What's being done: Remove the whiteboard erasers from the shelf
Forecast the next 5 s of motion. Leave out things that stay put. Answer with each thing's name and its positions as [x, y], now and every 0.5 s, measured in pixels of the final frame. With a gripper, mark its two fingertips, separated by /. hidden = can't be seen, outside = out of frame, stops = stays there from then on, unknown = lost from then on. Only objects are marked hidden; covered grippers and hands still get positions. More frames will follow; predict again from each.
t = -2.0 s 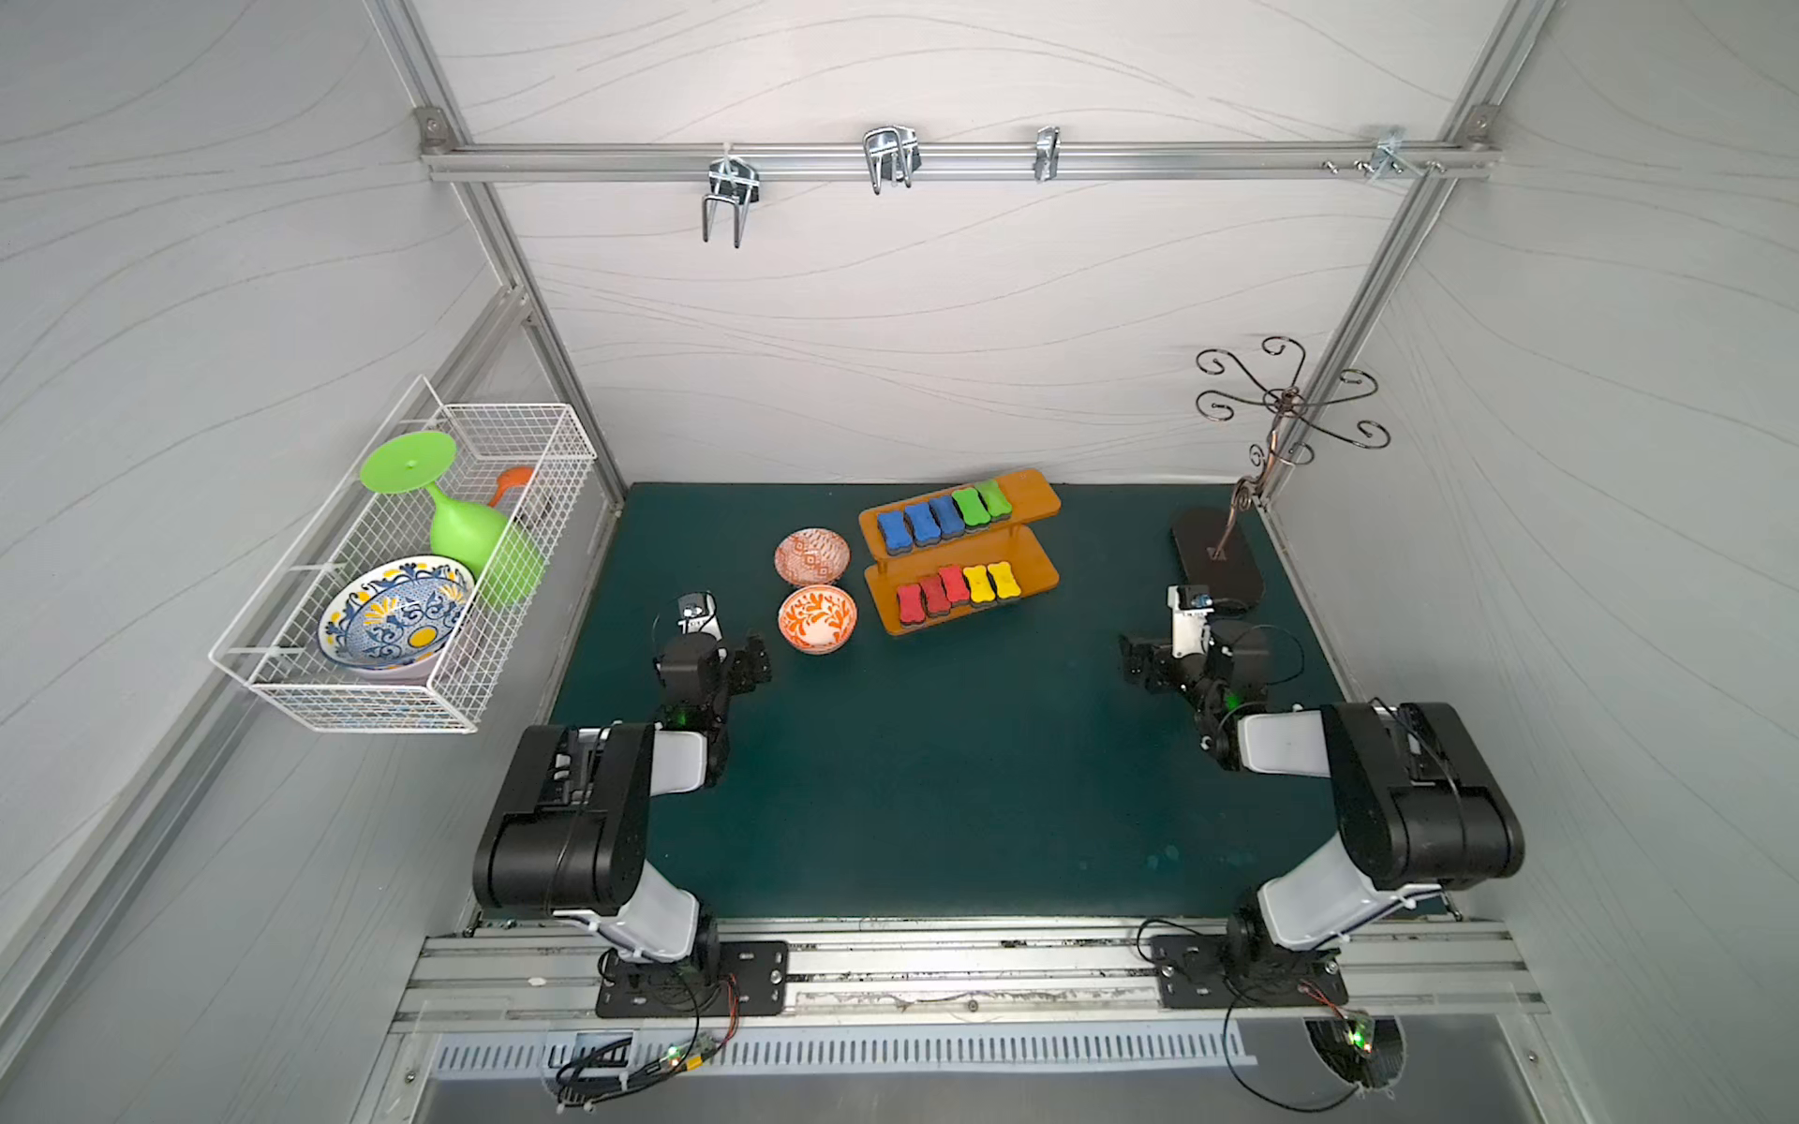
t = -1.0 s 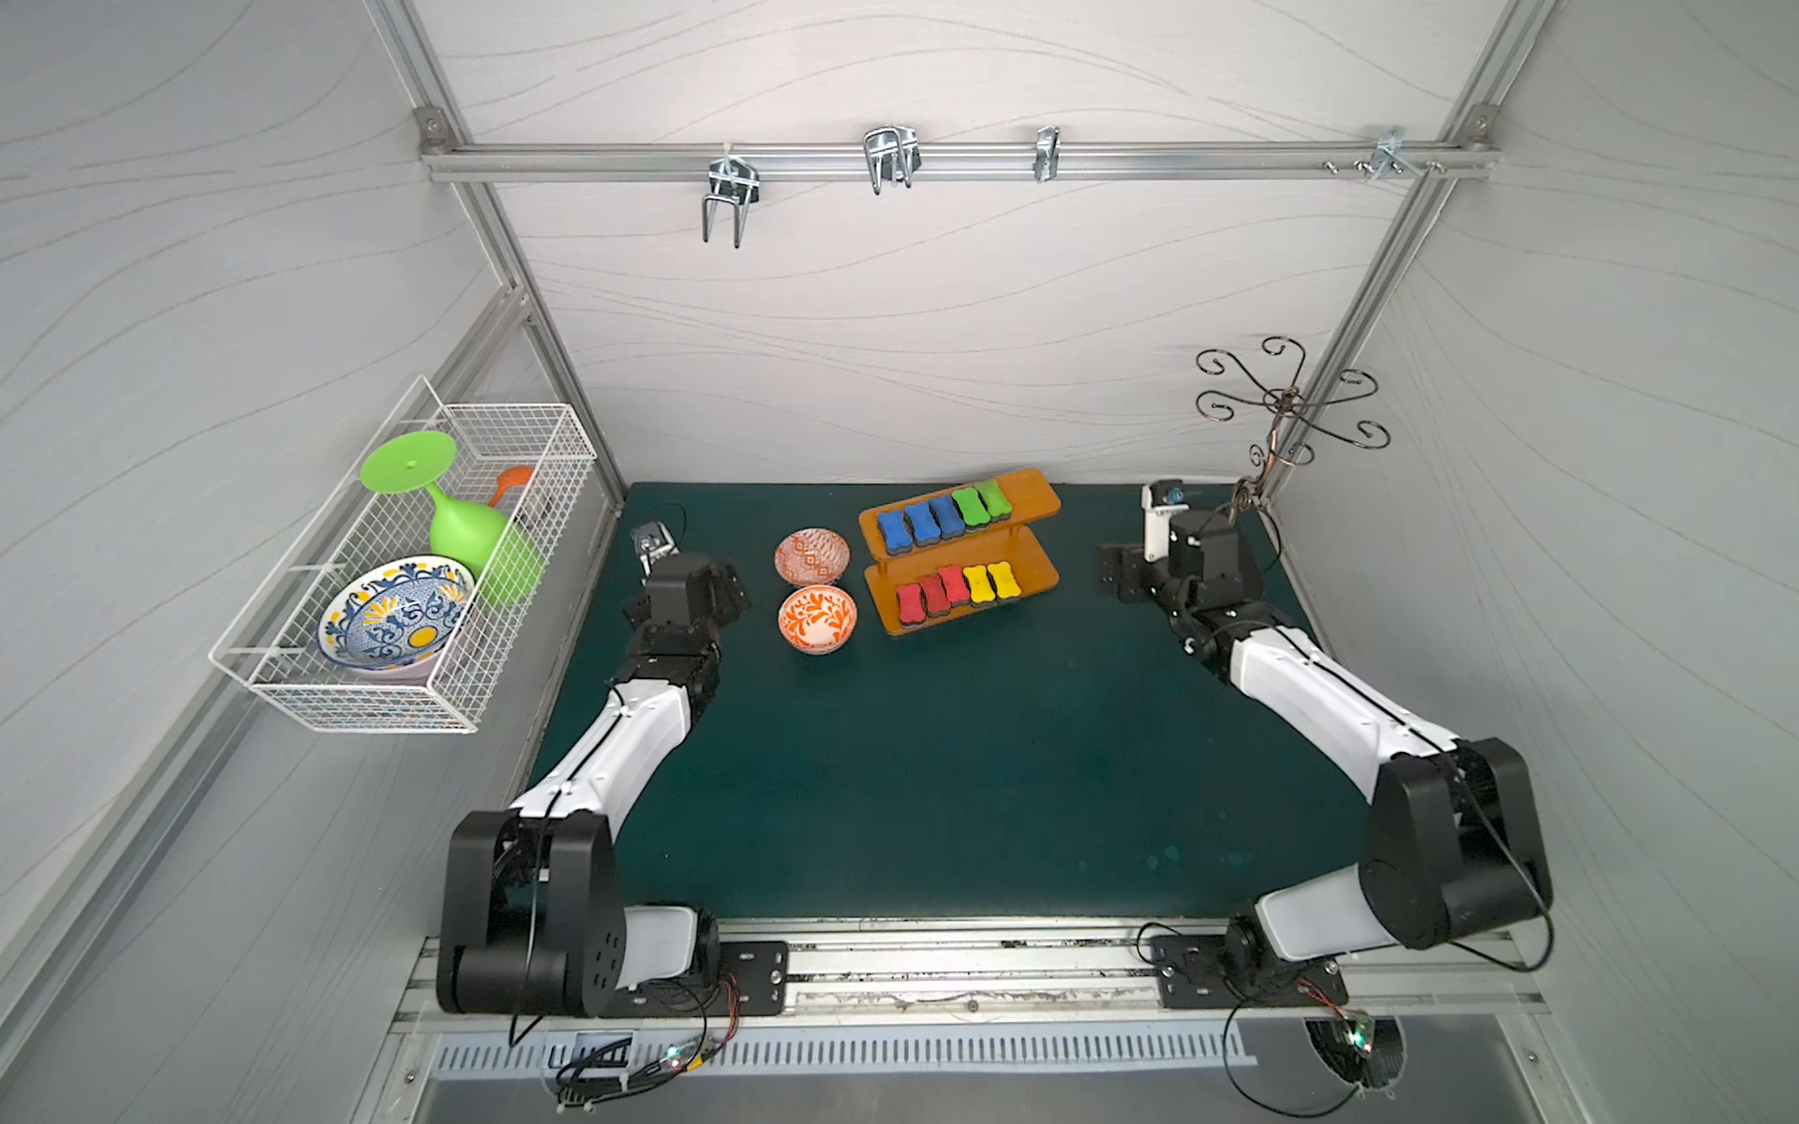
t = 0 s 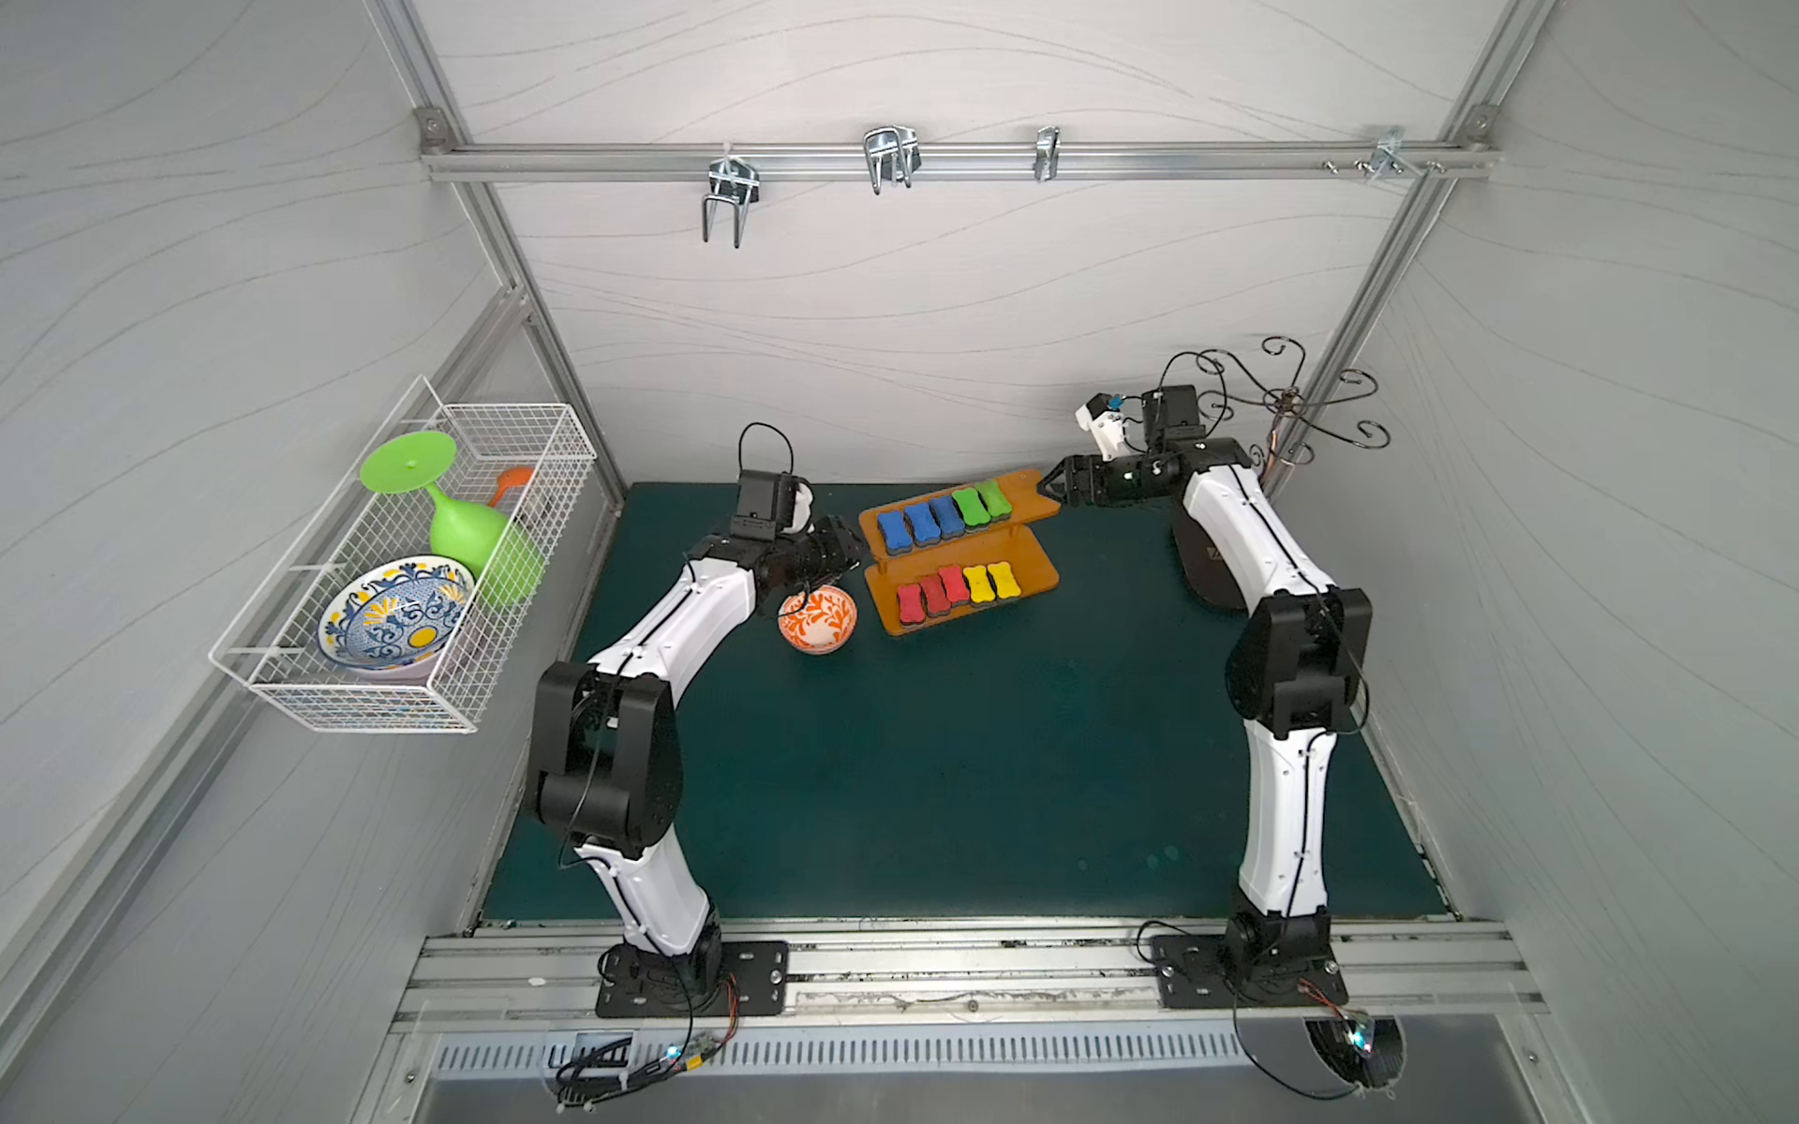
orange two-tier shelf: [961, 554] [961, 554] [961, 554] [962, 555] [964, 559] [970, 565] [975, 582] stops
green eraser: [995, 497] [995, 497] [995, 497] [996, 500] [998, 511] [1001, 520] [1012, 542] stops
green eraser: [970, 506] [970, 506] [970, 506] [970, 508] [973, 517] [973, 525] [984, 542] stops
blue eraser: [947, 514] [947, 514] [947, 514] [947, 516] [947, 523] [944, 531] [956, 542] [956, 542] [956, 542] [964, 540] [968, 550]
left gripper: [863, 542]/[857, 562] [871, 539]/[865, 557] [878, 536]/[872, 552] [876, 533]/[870, 549] [855, 531]/[849, 554] [860, 537]/[855, 556] [902, 562]/[897, 579] [846, 545]/[840, 565] [880, 537]/[877, 551] [891, 534]/[888, 545] [893, 552]/[890, 563]
right gripper: [1037, 483]/[1046, 497] [1034, 490]/[1043, 504] [1031, 493]/[1039, 507] [1032, 491]/[1040, 505] [1046, 503]/[1054, 517] [1051, 517]/[1060, 531] [1071, 548]/[1079, 562] [1077, 556]/[1085, 570] [1068, 568]/[1077, 582] [1071, 551]/[1079, 565] [1075, 553]/[1083, 567]

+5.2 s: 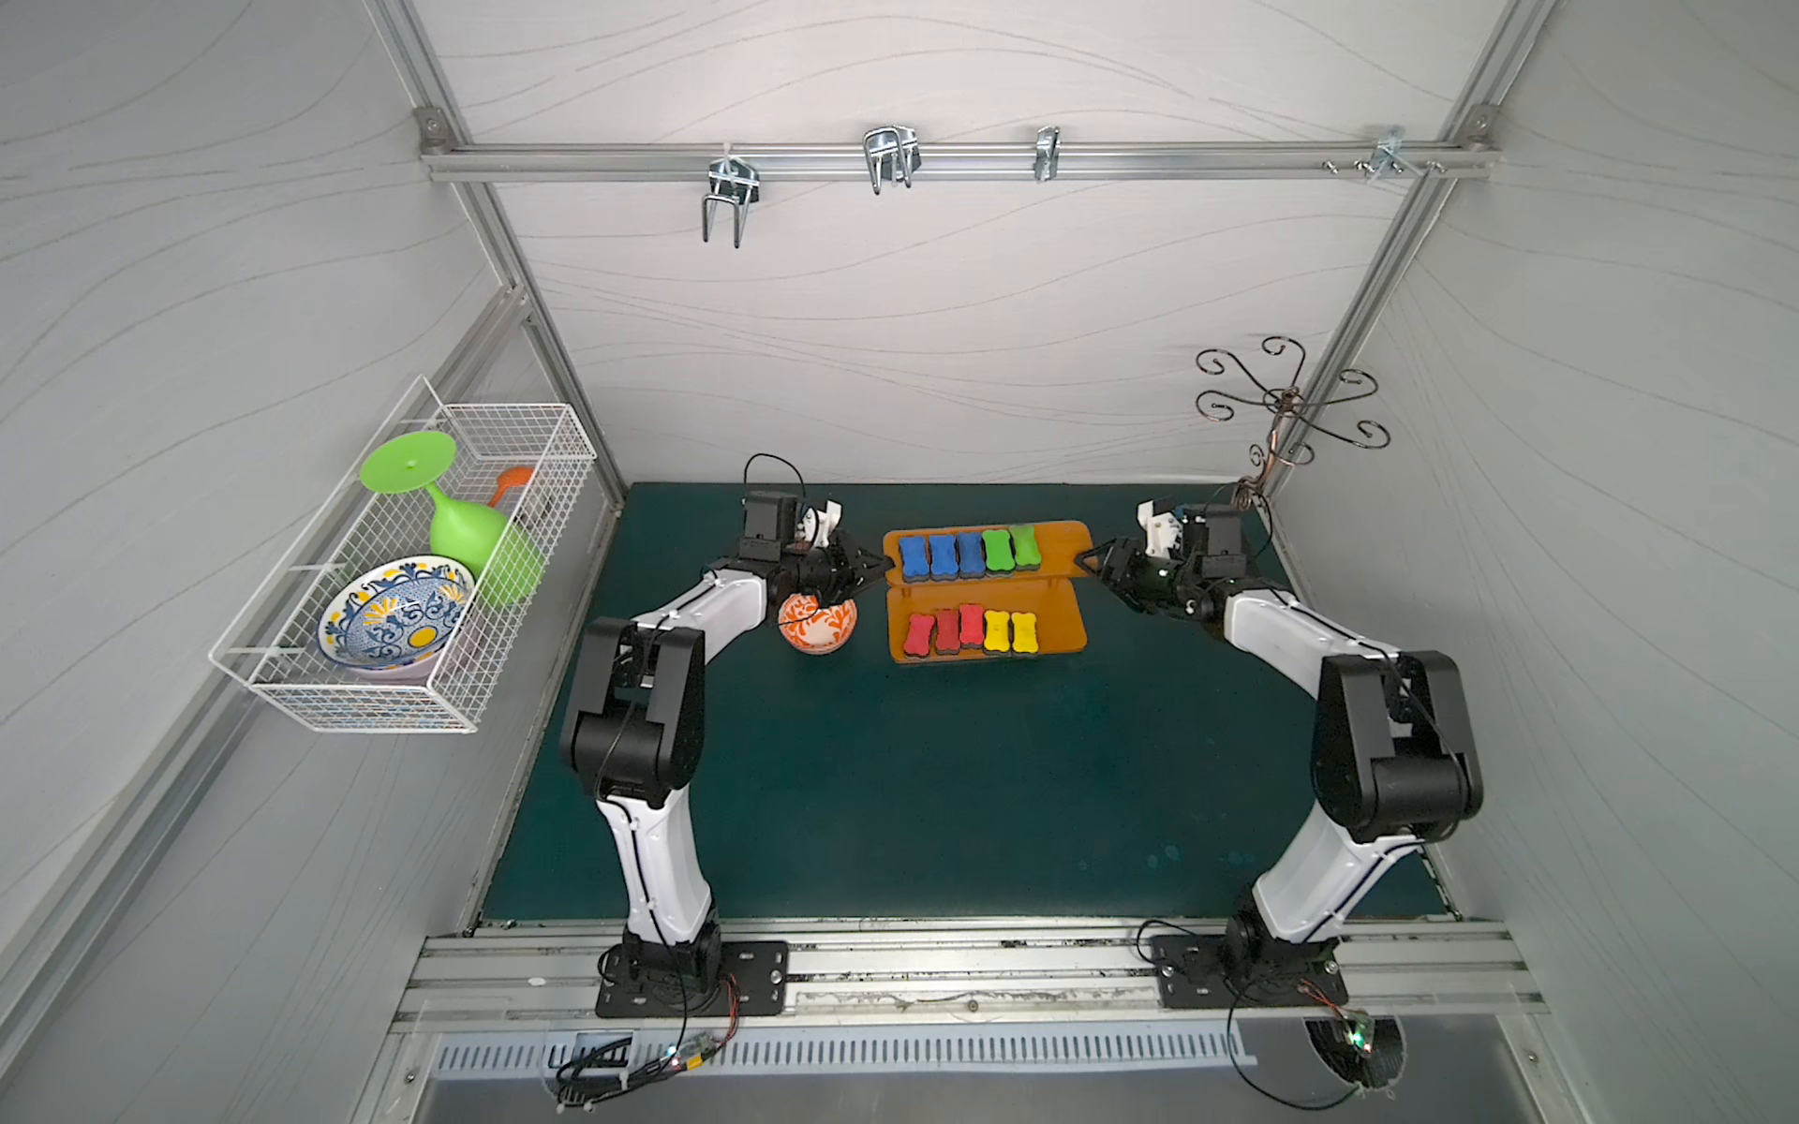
orange two-tier shelf: [987, 590] [988, 593] [989, 597] [992, 601] [995, 604] [994, 602] [994, 604] [998, 616] stops
green eraser: [1026, 548] [1026, 550] [1026, 552] [1028, 555] [1032, 556] [1029, 554] [1029, 557] [1038, 572] stops
green eraser: [998, 551] [999, 554] [1000, 557] [1002, 560] [1003, 562] [1001, 560] [1001, 563] [1008, 578] stops
blue eraser: [970, 554] [971, 558] [972, 562] [975, 567] [978, 570] [976, 568] [975, 570] [980, 583] stops
left gripper: [894, 559]/[891, 570] [894, 565]/[891, 576] [894, 570]/[891, 582] [895, 577]/[892, 588] [897, 582]/[894, 593] [893, 581]/[891, 592] [889, 581]/[887, 592] [892, 587]/[889, 598] [884, 591]/[880, 606] [867, 600]/[861, 622] [861, 618]/[858, 647]
right gripper: [1077, 554]/[1085, 568] [1083, 556]/[1092, 570] [1090, 558]/[1098, 572] [1102, 557]/[1110, 573] [1101, 551]/[1109, 569] [1081, 548]/[1089, 562] [1083, 556]/[1091, 570] [1091, 577]/[1100, 592] [1105, 595]/[1114, 610] [1103, 598]/[1114, 612] [1063, 591]/[1081, 597]

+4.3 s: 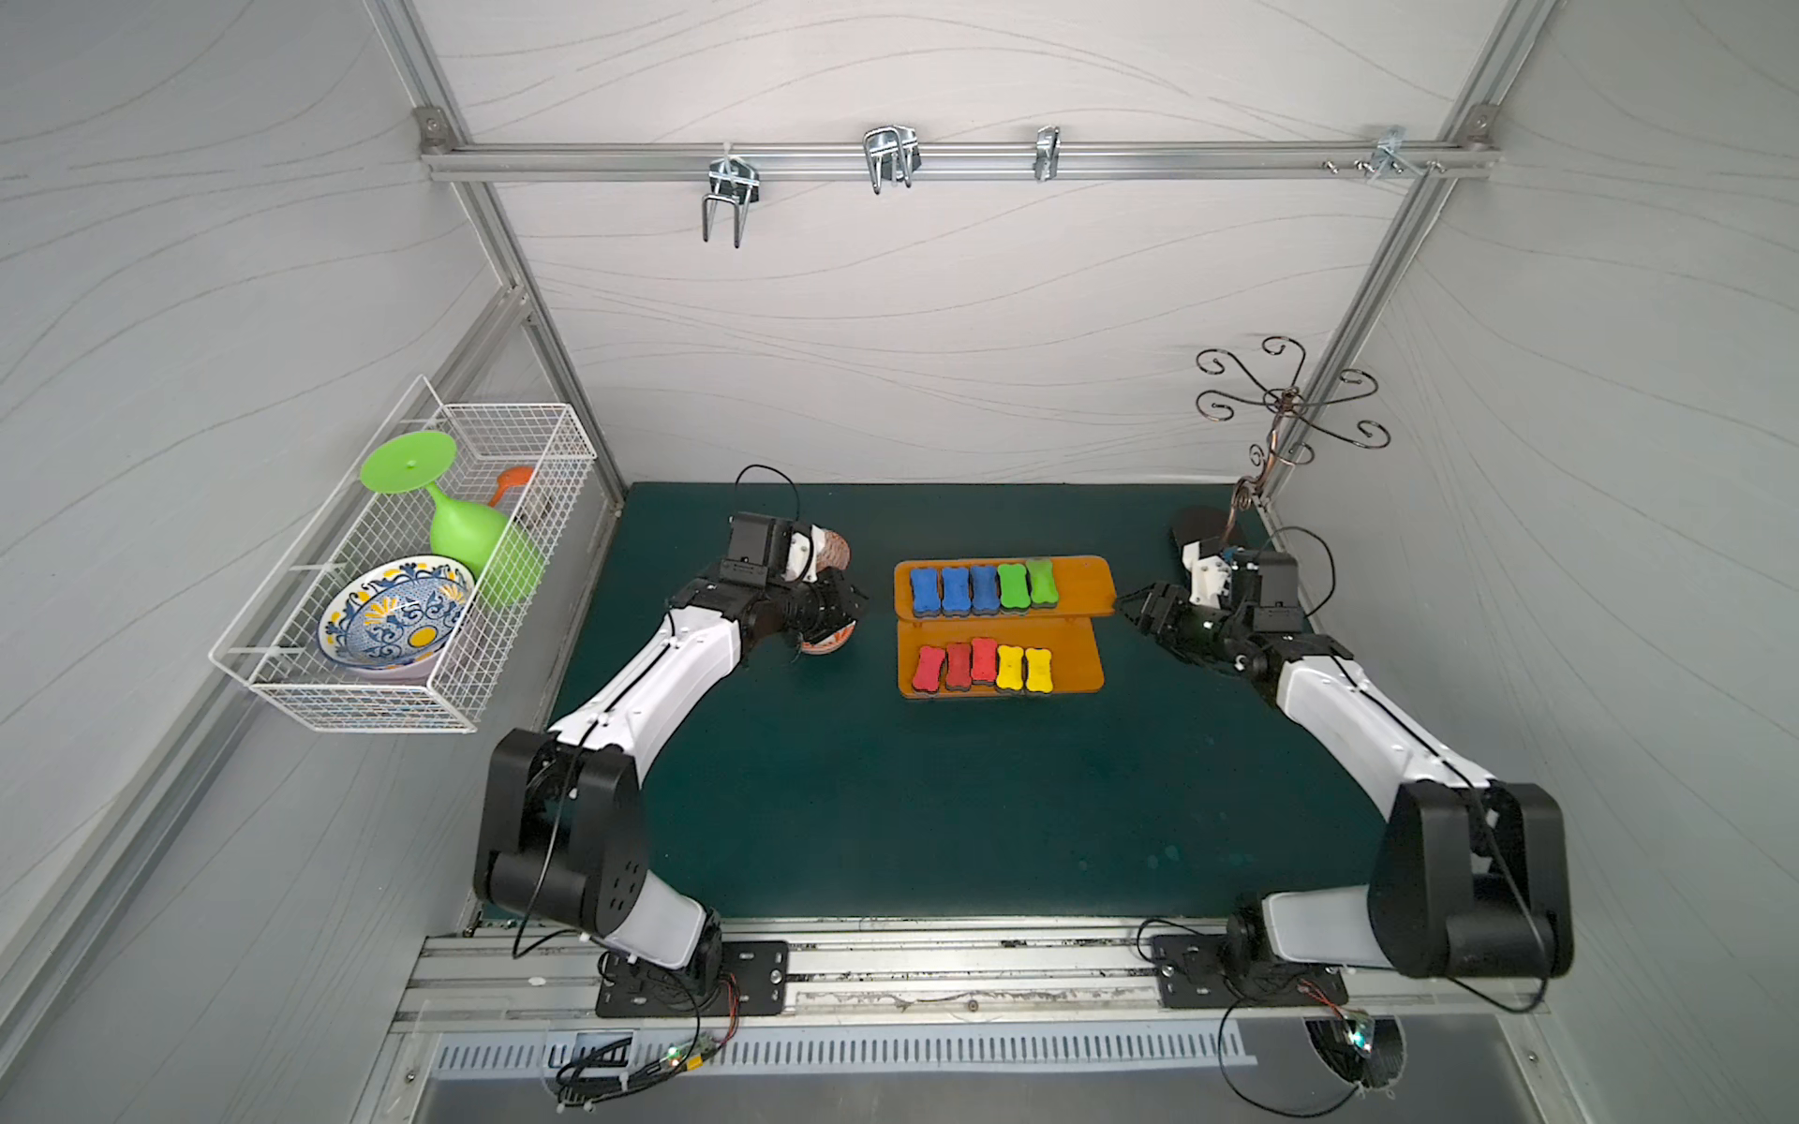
green eraser: [1043, 582] [1043, 582] [1043, 582] [1043, 582] [1043, 582] [1047, 579] [1054, 573] [1071, 773] [1060, 826] [1081, 834] [1099, 832]
left gripper: [869, 593]/[863, 613] [863, 611]/[859, 637] [858, 629]/[855, 661] [857, 632]/[855, 666] [857, 632]/[855, 666] [862, 634]/[859, 666] stops
right gripper: [1119, 601]/[1127, 618] [1079, 594]/[1094, 603] [1039, 586]/[1061, 588] [1032, 587]/[1056, 584] [1034, 585]/[1057, 582] [1039, 584]/[1061, 581] [1048, 582]/[1068, 579] [1068, 784]/[1088, 773] [1057, 837]/[1077, 823] [1071, 841]/[1092, 828] [1082, 835]/[1110, 829]

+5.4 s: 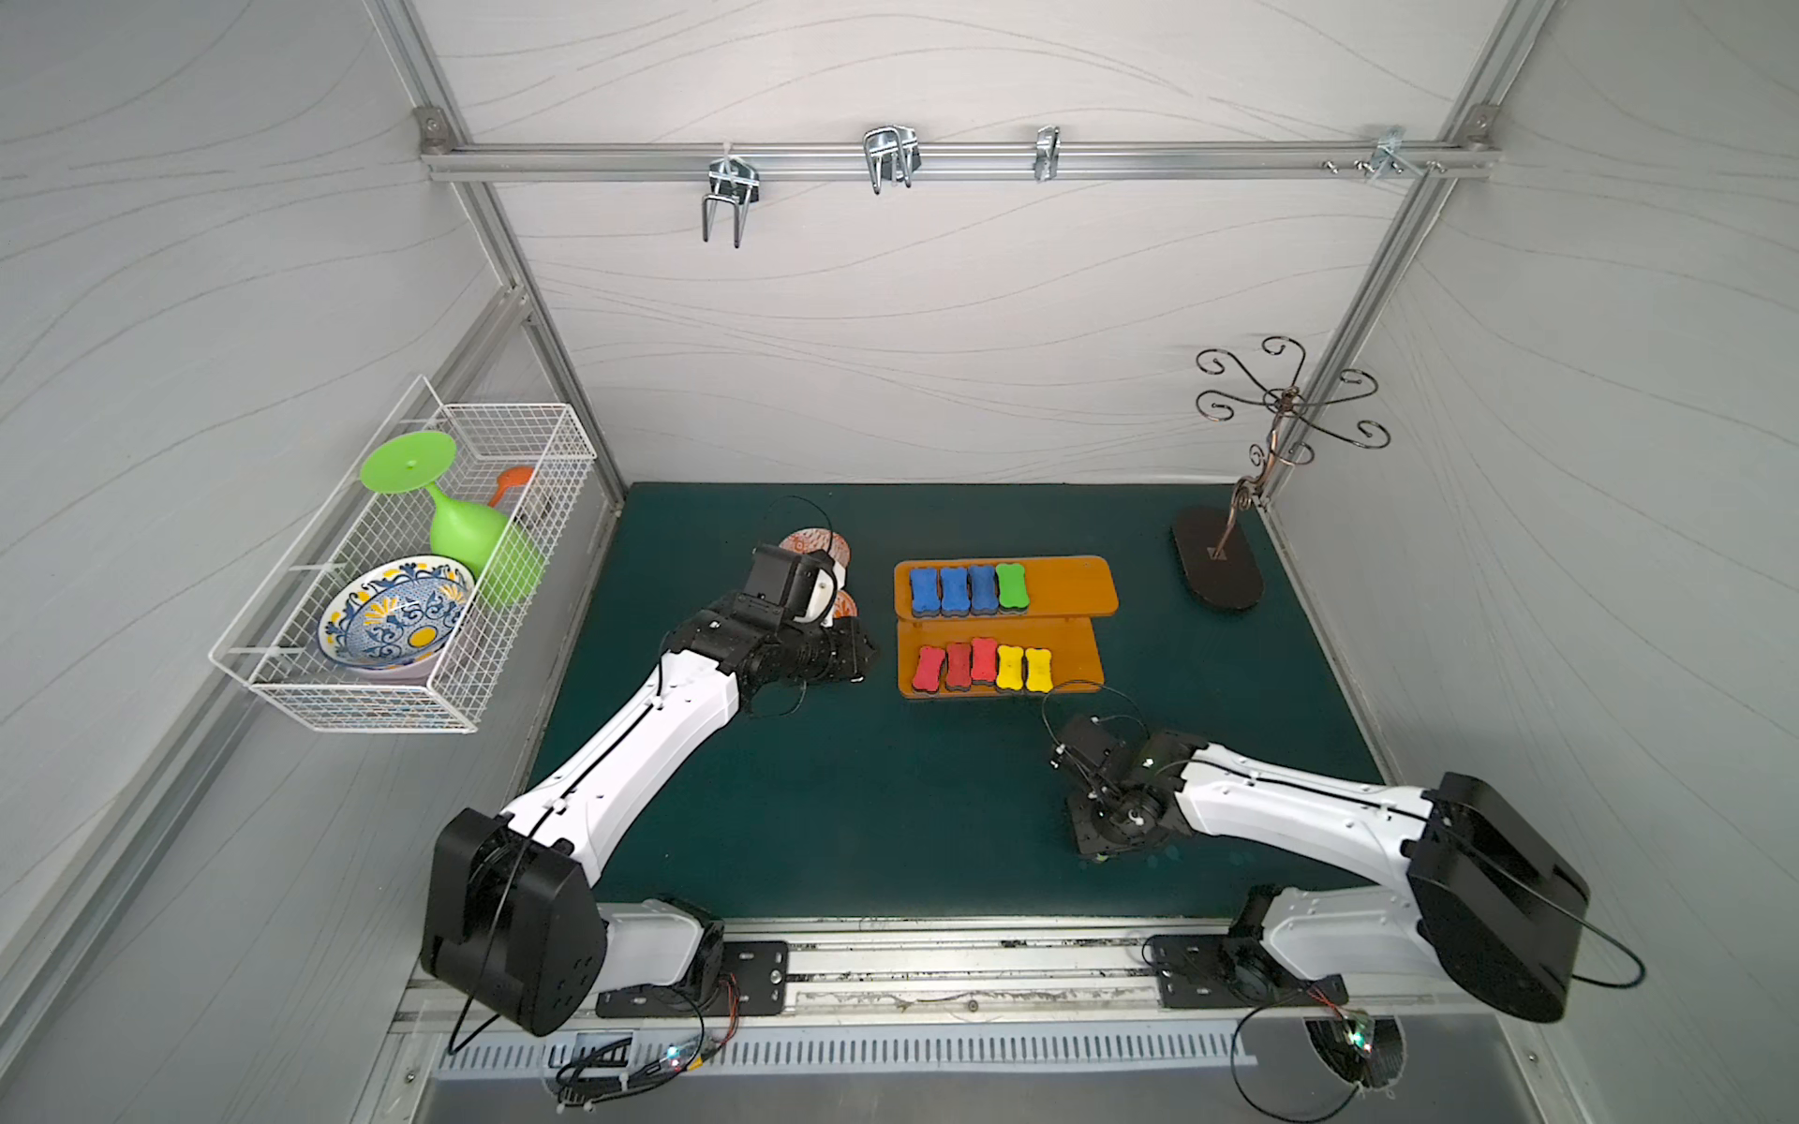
left gripper: [871, 638]/[869, 672] [871, 654]/[867, 687] [871, 663]/[866, 697] [876, 619]/[873, 655] [875, 600]/[872, 637] [874, 599]/[871, 635] [874, 599]/[871, 637] [872, 601]/[869, 640] [864, 604]/[861, 643] [860, 612]/[857, 651] [858, 630]/[855, 668]
right gripper: [1082, 849]/[1110, 843] [1079, 870]/[1109, 866] [1077, 882]/[1112, 880] [1042, 707]/[1074, 704] [1006, 592]/[1036, 589] [998, 588]/[1029, 585] [1002, 590]/[1029, 587] [1008, 588]/[1033, 585] [1012, 585]/[1037, 582] [1019, 633]/[1045, 630] [1058, 793]/[1086, 790]

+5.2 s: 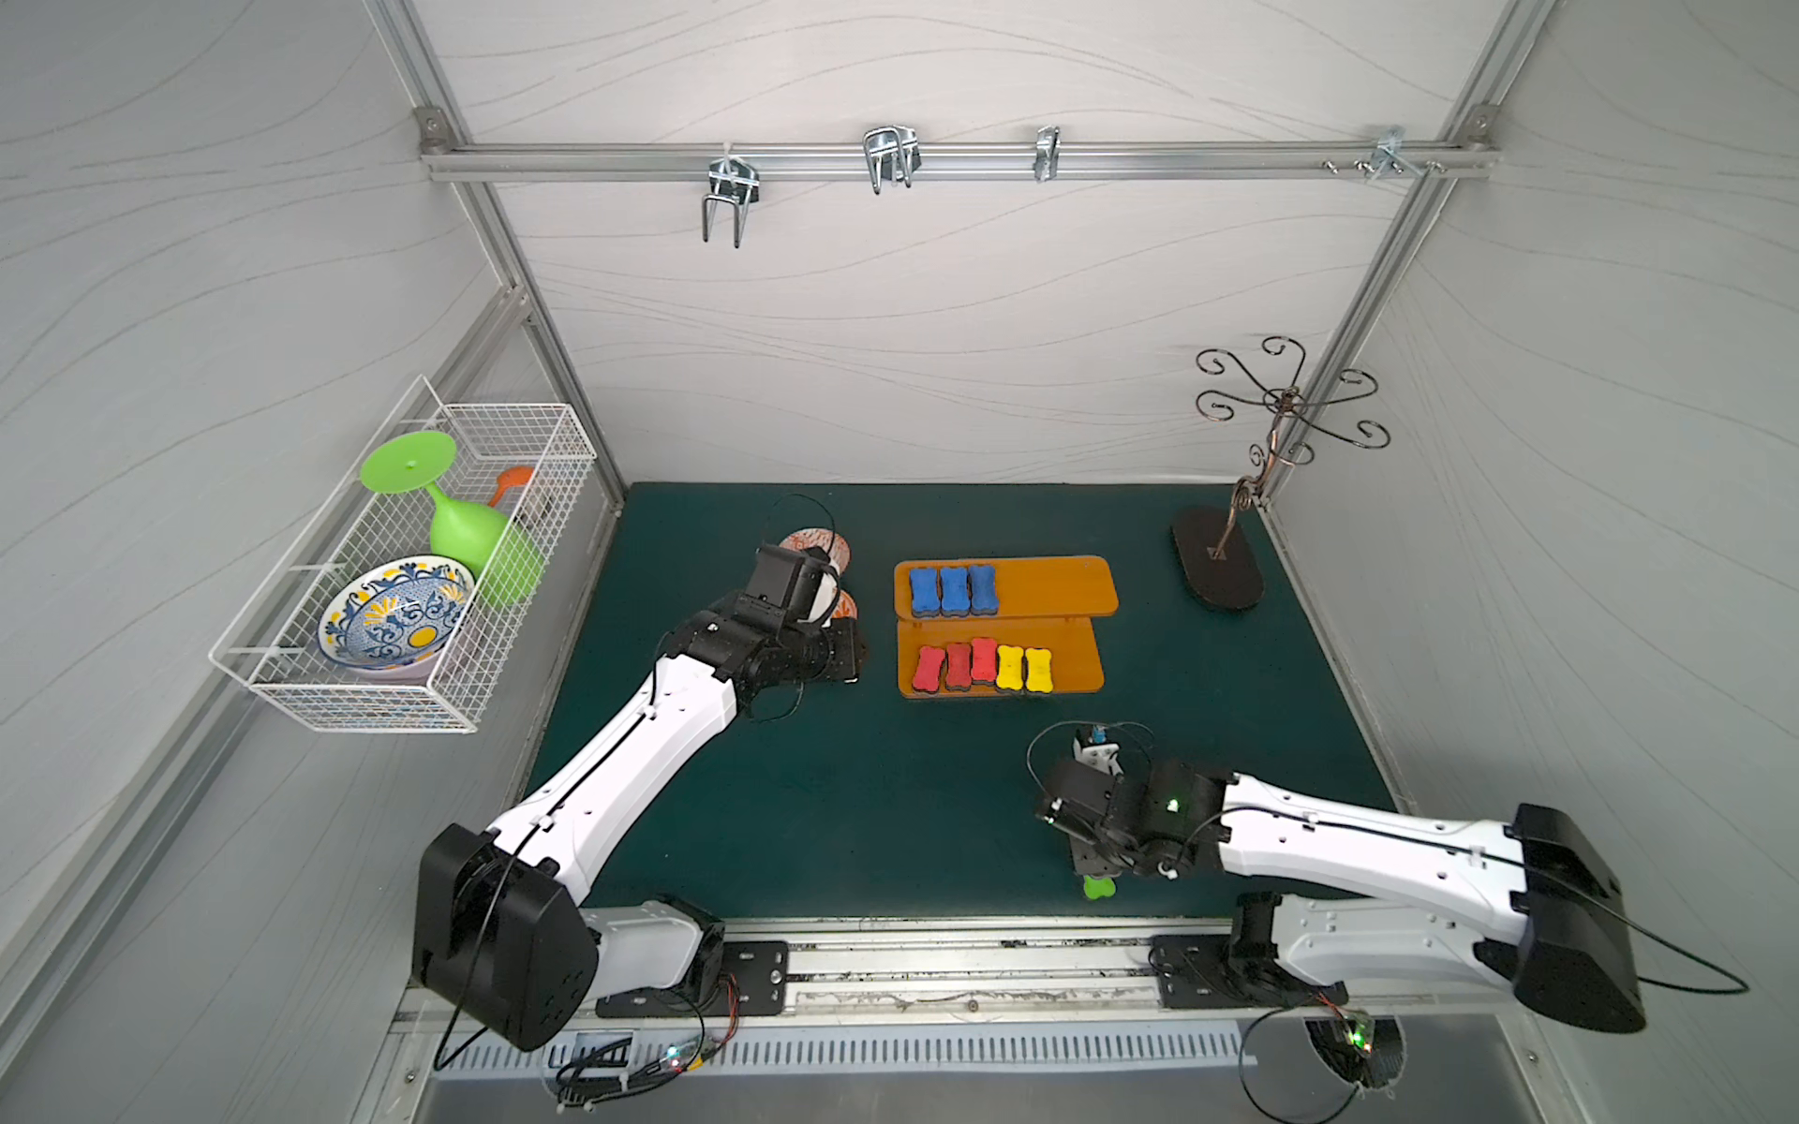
right gripper: [1074, 857]/[1102, 854] [1056, 868]/[1084, 866] [1042, 878]/[1070, 875] [1040, 882]/[1068, 880] [1039, 881]/[1070, 878] [1032, 869]/[1068, 866] [1026, 761]/[1061, 759] [1021, 615]/[1052, 615] [990, 574]/[1021, 574] [968, 586]/[998, 586] [970, 592]/[998, 590]

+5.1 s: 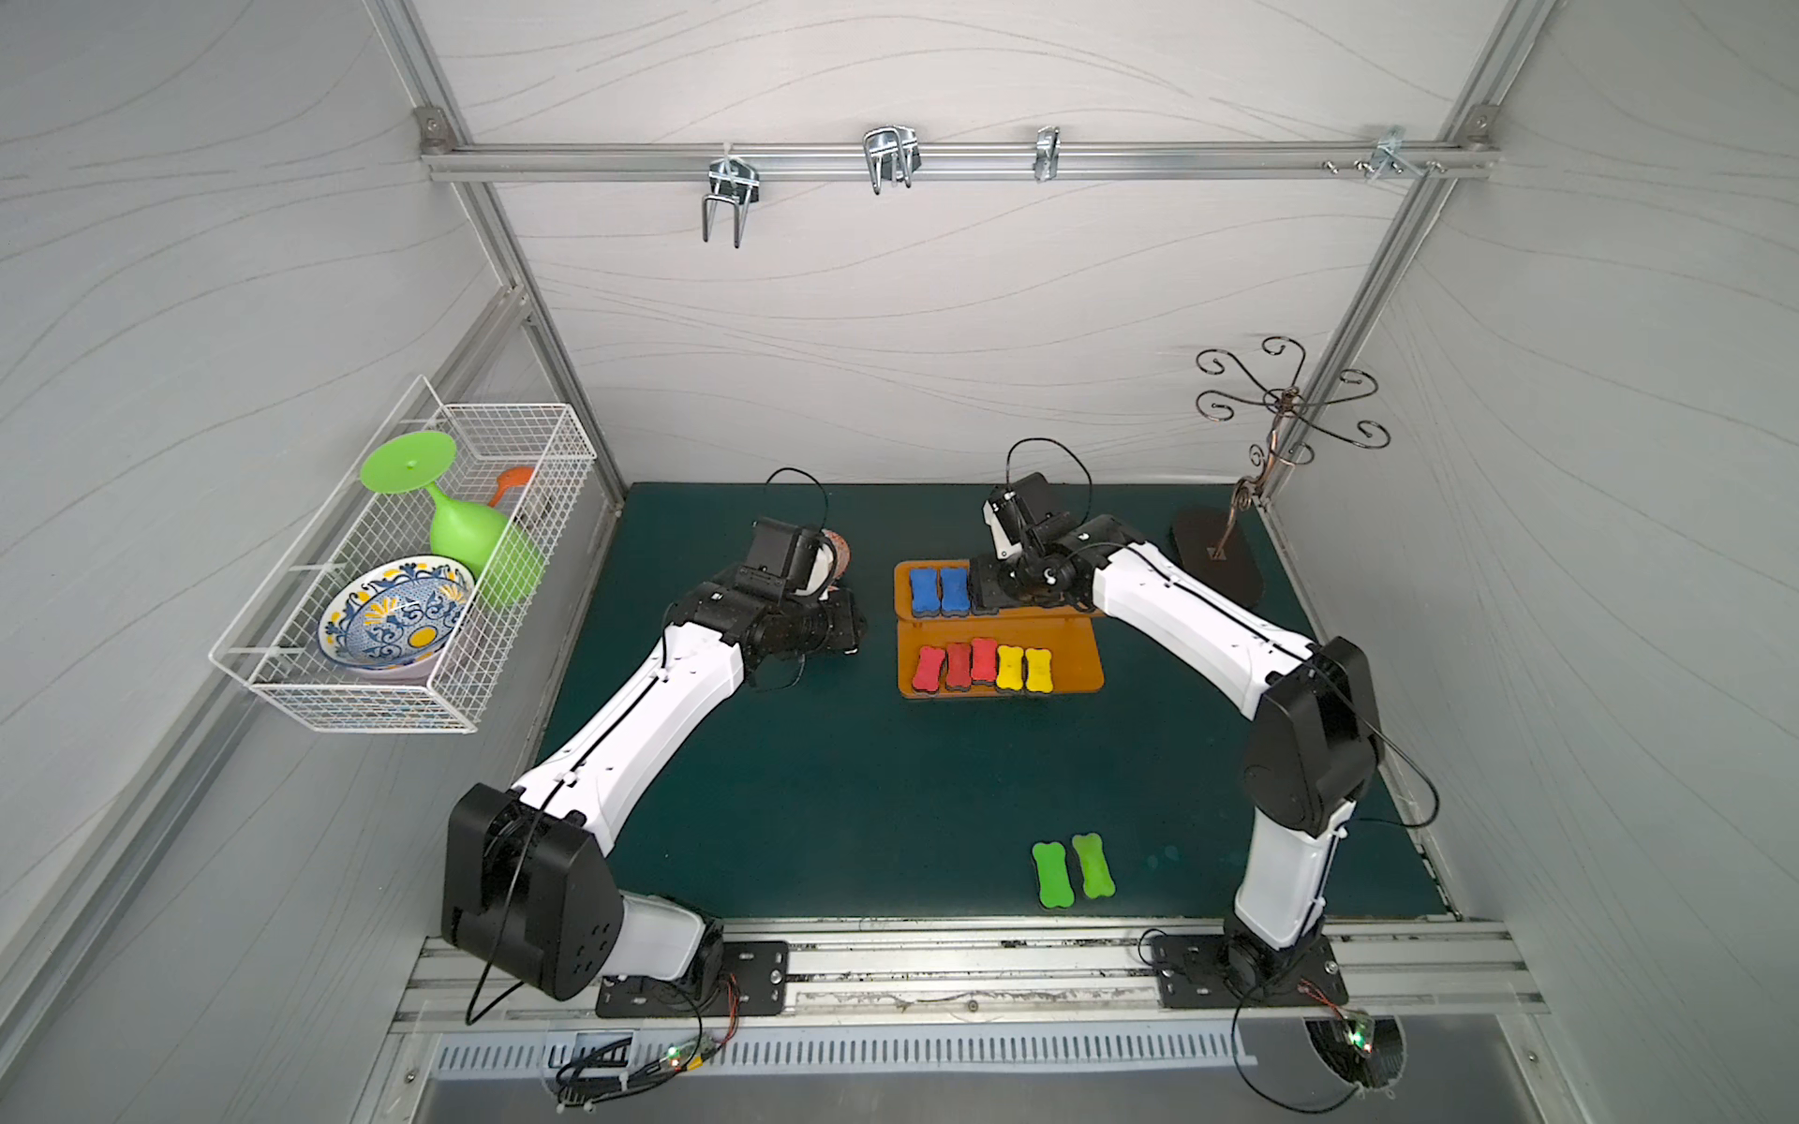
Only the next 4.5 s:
blue eraser: [984, 590] [984, 590] hidden hidden hidden hidden hidden hidden hidden [1009, 880]
left gripper: [857, 610]/[855, 646] [857, 613]/[855, 649] [855, 615]/[852, 651] [850, 627]/[847, 665] [843, 646]/[840, 685] [837, 660]/[834, 699] stops
right gripper: [970, 593]/[998, 590] [973, 593]/[998, 590] [973, 591]/[998, 588] [980, 623]/[1005, 620] [992, 716]/[1018, 713] [997, 837]/[1024, 835] [991, 878]/[1019, 878] stops

